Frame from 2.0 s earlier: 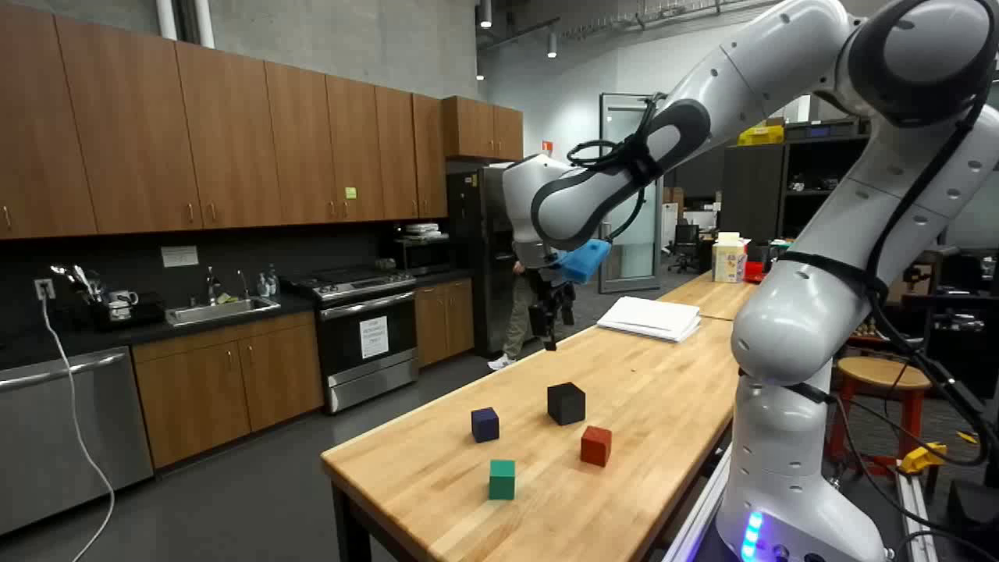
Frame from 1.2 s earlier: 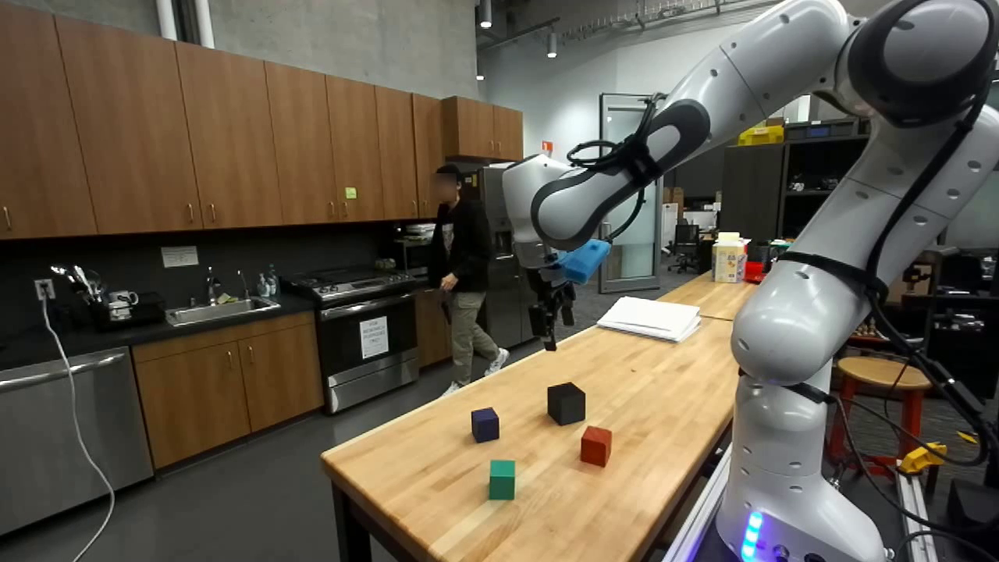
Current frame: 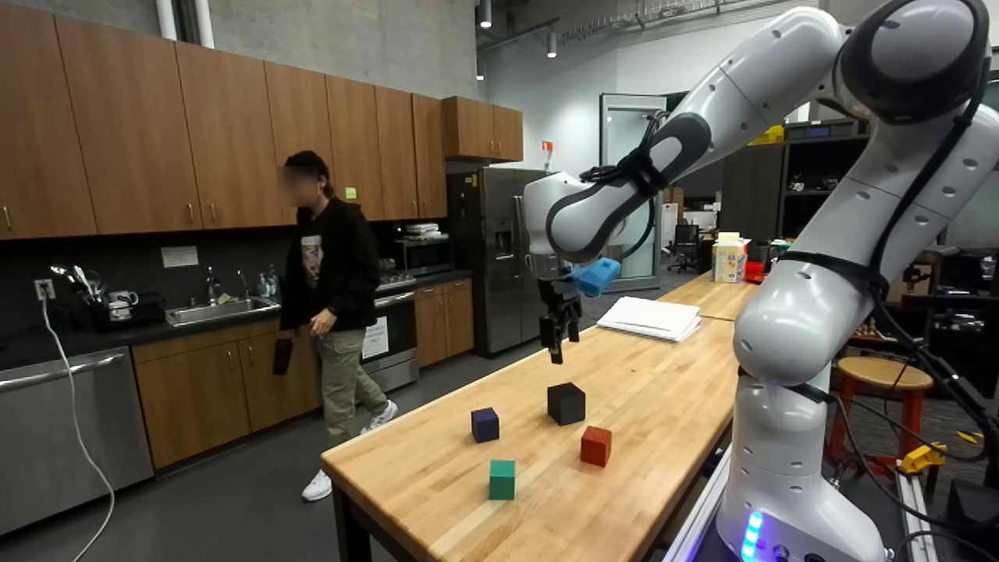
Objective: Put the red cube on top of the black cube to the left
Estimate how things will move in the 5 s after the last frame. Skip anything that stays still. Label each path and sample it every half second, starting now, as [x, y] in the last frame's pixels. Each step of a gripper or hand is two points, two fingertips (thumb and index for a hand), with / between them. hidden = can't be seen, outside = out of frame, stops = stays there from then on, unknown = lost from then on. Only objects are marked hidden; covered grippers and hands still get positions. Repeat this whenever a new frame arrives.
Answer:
hand on the left: [290, 336]/[284, 339] outside [52, 432]/[41, 436] outside outside outside outside outside outside outside outside
hand on the right: [311, 322]/[311, 333] [223, 354]/[220, 367] [97, 398]/[97, 417] outside outside outside outside outside outside outside outside
gripper: [574, 344]/[558, 364] [584, 359]/[569, 379] [580, 365]/[564, 384] [585, 376]/[570, 395] [592, 390]/[577, 410] [597, 402]/[581, 424] [585, 406]/[568, 427] [592, 408]/[577, 432] stops

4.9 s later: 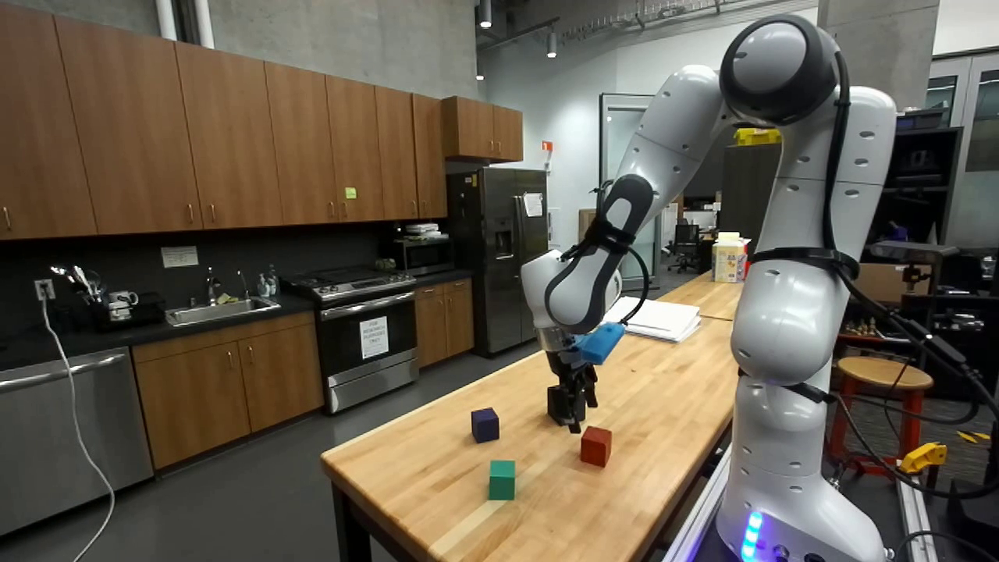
red cube: [596, 446] [596, 446] [596, 446] [596, 447] [596, 448] [593, 449] [584, 444] [576, 439] [563, 432] [539, 420] [515, 408]
hand on the left: outside outside outside outside [69, 305]/[74, 312] [150, 298]/[158, 301] outside outside outside outside outside
gripper: [592, 409]/[577, 432] [593, 413]/[578, 437] [594, 419]/[579, 443] [601, 430]/[585, 453] [604, 445]/[595, 460] [603, 445]/[595, 459] [599, 443]/[592, 457] [592, 440]/[585, 453] [572, 429]/[565, 442] [544, 411]/[536, 424] [521, 402]/[513, 415]

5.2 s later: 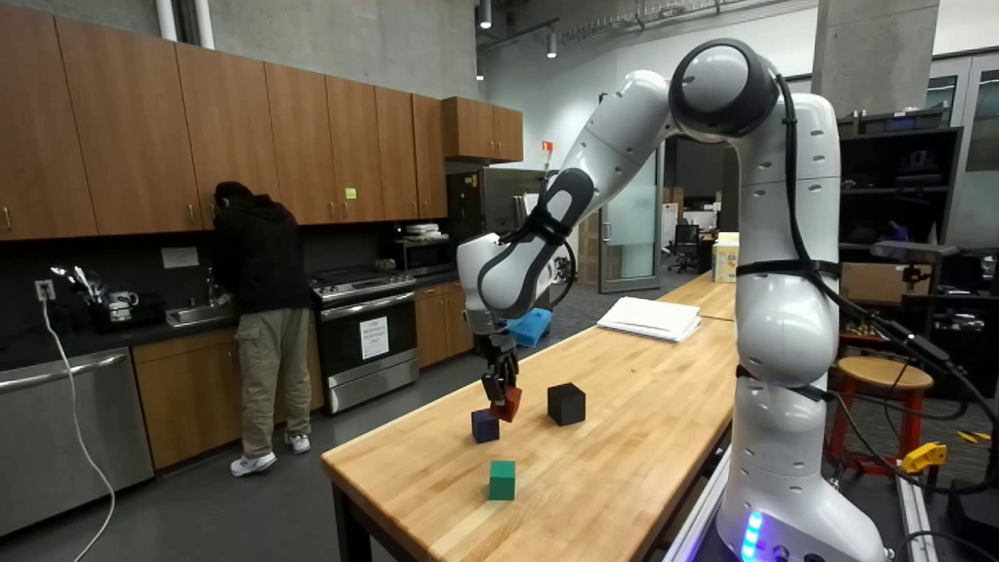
red cube: [506, 403] [493, 401] [485, 401] stops
gripper: [513, 400]/[506, 413] [500, 397]/[492, 410] [494, 396]/[486, 409] [494, 396]/[485, 408] [492, 399]/[481, 411] stops

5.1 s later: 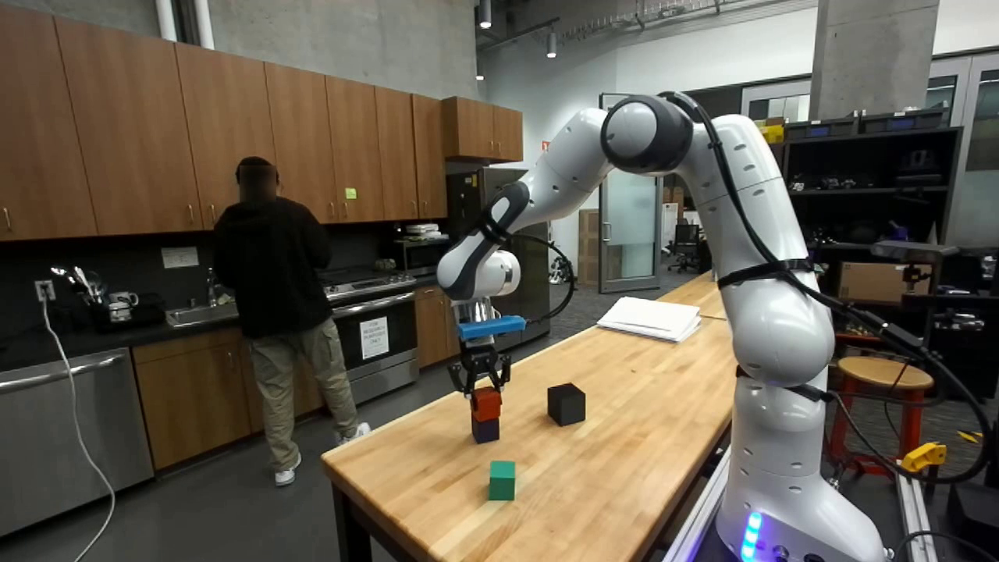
hand on the left: outside [375, 227]/[381, 228] [432, 233]/[439, 234] outside outside outside outside outside outside outside outside

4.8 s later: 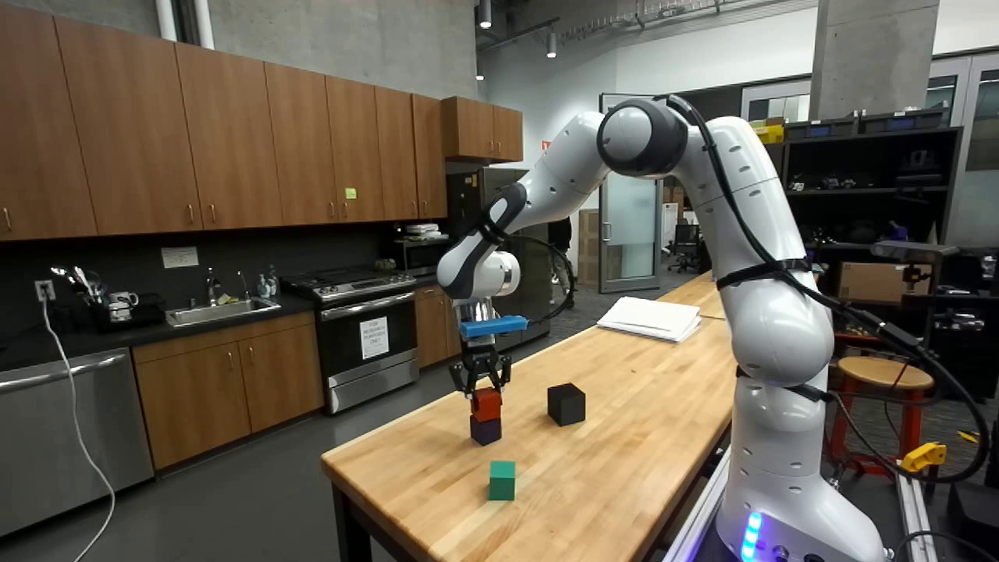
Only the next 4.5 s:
gripper: [499, 405]/[478, 410] [500, 405]/[480, 411] [500, 406]/[481, 412] [499, 407]/[479, 414] [505, 400]/[473, 412] [503, 395]/[471, 407] [508, 385]/[477, 398] [516, 377]/[485, 389] [527, 372]/[497, 385] [544, 369]/[514, 381]

